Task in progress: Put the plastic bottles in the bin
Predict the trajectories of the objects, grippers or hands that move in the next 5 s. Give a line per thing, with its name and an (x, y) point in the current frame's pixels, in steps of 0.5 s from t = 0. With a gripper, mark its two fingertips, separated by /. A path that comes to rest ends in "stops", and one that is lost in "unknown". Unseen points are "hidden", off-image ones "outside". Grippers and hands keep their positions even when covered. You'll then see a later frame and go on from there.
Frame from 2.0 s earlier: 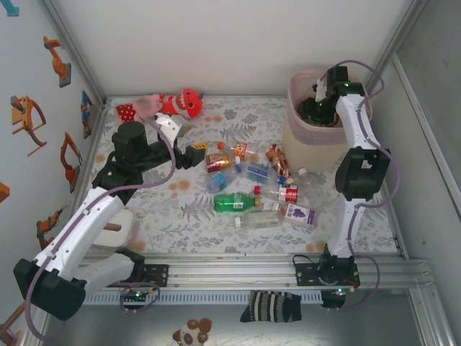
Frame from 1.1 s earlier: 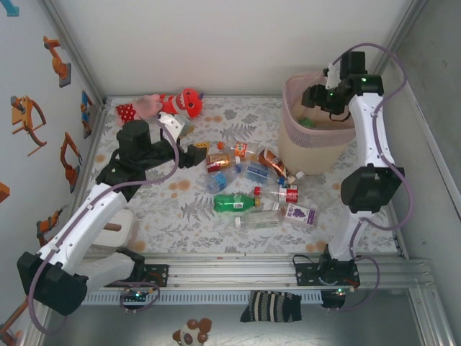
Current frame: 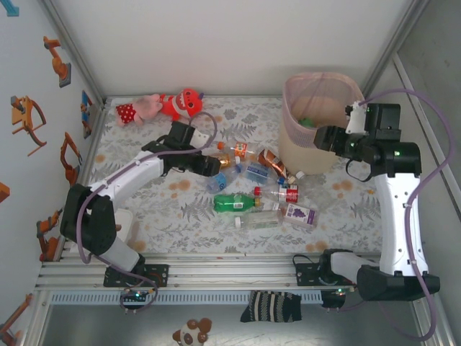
clear water bottle with light blue label: (222, 180) (222, 180) (223, 177) (223, 171) (226, 157) (233, 143) (235, 142) (241, 141) (267, 127) (315, 108) (334, 113)
robot's left gripper: (202, 162)/(217, 168) (208, 175)/(222, 183) (212, 182)/(223, 189) (213, 178)/(221, 184) (216, 165)/(223, 172) (226, 153)/(230, 161) (229, 154)/(232, 163) (229, 154)/(232, 164) (219, 149)/(226, 166) stops
robot's right gripper: (317, 137)/(335, 142) (315, 142)/(332, 147) (315, 143)/(332, 148) (316, 142)/(333, 147) (311, 129)/(324, 135) (273, 119)/(283, 123) (247, 114)/(254, 118) (248, 113)/(252, 116) (278, 92)/(285, 94) (326, 71)/(334, 73) (343, 60)/(351, 62)

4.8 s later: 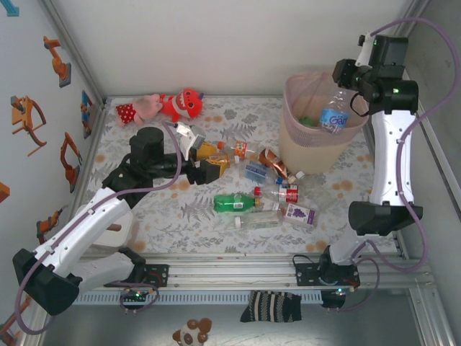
clear water bottle with light blue label: (336, 110) (330, 118) (324, 125) (321, 126) (317, 126) (314, 126) (314, 126) (314, 126) (314, 126) hidden hidden
green bottle with yellow cap: (236, 203) (236, 203) (236, 203) (236, 203) (236, 203) (236, 203) (235, 202) (234, 201) (235, 202) (236, 188) (239, 171)
green soda bottle: (308, 124) (308, 124) (308, 124) (313, 123) (317, 122) (321, 120) (321, 120) (321, 120) (321, 120) hidden hidden
robot's left gripper: (217, 151)/(225, 166) (216, 151)/(225, 166) (214, 152)/(223, 167) (215, 153)/(224, 168) (210, 155)/(221, 169) (211, 165)/(221, 180) (225, 189)/(227, 211) (223, 197)/(223, 219) (223, 199)/(223, 217) (218, 195)/(220, 210) (230, 172)/(234, 189)
robot's right gripper: (338, 69)/(347, 71) (340, 55)/(348, 56) (317, 99)/(323, 99) (307, 110)/(313, 110) (310, 104)/(324, 105) (322, 90)/(338, 90) (325, 110)/(342, 110) (323, 118)/(339, 119) (322, 121)/(339, 121) (320, 120)/(336, 121) (293, 120)/(304, 115)

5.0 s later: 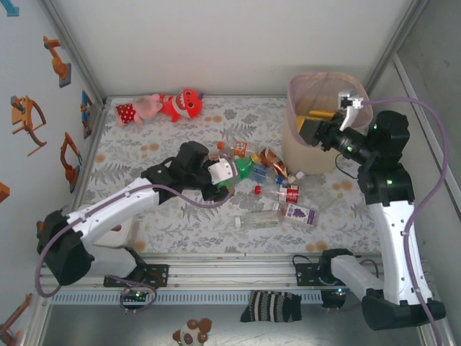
green bottle with yellow cap: (238, 172) (244, 157) (248, 159) (249, 159) (266, 136) (289, 116) (311, 117) (333, 117) (332, 124) stops
robot's left gripper: (228, 174)/(232, 190) (246, 161)/(249, 180) (254, 166)/(252, 185) (255, 167)/(254, 186) (251, 158)/(251, 185) (228, 147)/(238, 171) (210, 143)/(226, 161) (209, 145)/(225, 162) (208, 145)/(224, 162) (206, 146)/(223, 161) (202, 145)/(219, 157)
robot's right gripper: (298, 119)/(309, 115) (262, 137)/(265, 123) (259, 137)/(262, 125) (257, 138)/(258, 131) (263, 128)/(266, 122) (312, 69)/(319, 67) (346, 72)/(354, 72) (334, 104)/(341, 104) (326, 115)/(336, 115) (331, 102)/(344, 102) (336, 96)/(351, 95)

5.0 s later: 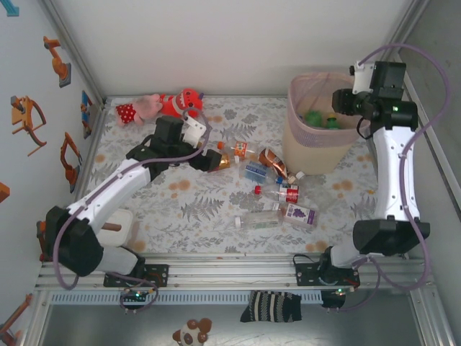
amber tea bottle with white cap: (219, 161) (220, 162) (220, 162) (223, 164) (225, 167) (226, 167) (226, 167) (223, 163) (222, 151) (227, 139) (228, 137)
robot's left gripper: (202, 145)/(219, 157) (206, 143)/(222, 154) (209, 155)/(223, 165) (209, 167)/(222, 179) (210, 168)/(221, 180) (213, 167)/(225, 181) (214, 171)/(224, 182) (207, 174)/(216, 183) (214, 157)/(222, 167) (225, 143)/(230, 156) (227, 141)/(231, 156)
robot's right gripper: (336, 98)/(351, 97) (337, 109)/(351, 109) (334, 114)/(348, 114) (331, 117)/(345, 117) (330, 118)/(345, 118) (329, 118)/(344, 118) (328, 118)/(343, 118) (326, 117)/(340, 117) (301, 111)/(312, 109) (257, 112)/(265, 106) (238, 115)/(243, 112)

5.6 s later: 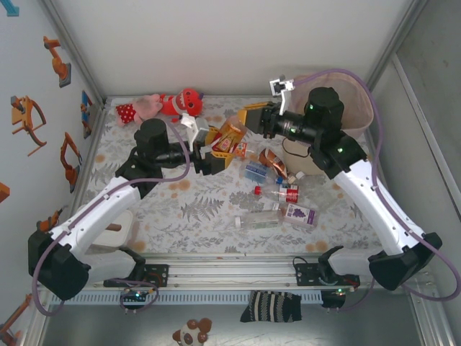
amber tea bottle with white cap: (229, 136) (264, 114) (288, 104) (312, 94) (309, 102) (306, 109) stops
robot's left gripper: (225, 137)/(232, 158) (220, 138)/(227, 160) (216, 142)/(224, 163) (213, 144)/(222, 165) (212, 145)/(221, 166) (212, 145)/(221, 166) (213, 148)/(223, 166) (229, 166)/(237, 184) (239, 198)/(243, 218) (238, 214)/(240, 233) (237, 221)/(237, 232)
robot's right gripper: (240, 112)/(244, 110) (302, 74)/(307, 74) (341, 61)/(347, 63) (326, 75)/(330, 77) (311, 91)/(316, 94) (310, 99)/(318, 104) (323, 80)/(335, 84) (330, 85)/(343, 88) (333, 106)/(346, 109) (332, 112)/(346, 114) (333, 112)/(347, 115)

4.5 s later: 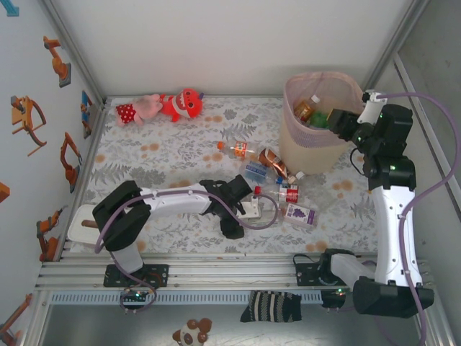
clear square bottle with white cap: (259, 220) (258, 219) (254, 212) (253, 181) (250, 147) (247, 135) (247, 133) (247, 131) (279, 109) (322, 84) (327, 99)
robot's left gripper: (238, 214)/(240, 233) (237, 221)/(237, 232) (233, 220)/(233, 229) (234, 191)/(236, 201) (235, 156)/(240, 165) (236, 148)/(242, 157) (235, 145)/(242, 154) (234, 144)/(243, 155) (232, 141)/(243, 156) (229, 142)/(241, 158) (225, 146)/(237, 161)
robot's right gripper: (332, 112)/(346, 114) (333, 112)/(347, 115) (333, 114)/(347, 116) (323, 110)/(335, 110) (281, 114)/(294, 113) (244, 118)/(261, 117) (243, 116)/(257, 115) (244, 115)/(256, 115) (267, 88)/(282, 88) (330, 64)/(345, 75) (341, 82)/(350, 98)

